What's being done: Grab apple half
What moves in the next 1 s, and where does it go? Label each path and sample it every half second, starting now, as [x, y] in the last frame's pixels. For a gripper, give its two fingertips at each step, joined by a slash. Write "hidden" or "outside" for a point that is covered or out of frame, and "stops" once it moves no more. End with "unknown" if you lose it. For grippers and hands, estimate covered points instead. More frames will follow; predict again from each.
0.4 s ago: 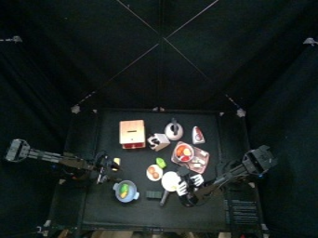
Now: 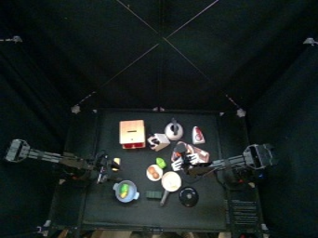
right gripper: [177, 160]/[188, 155] [178, 156]/[189, 149] [179, 154]/[188, 148]

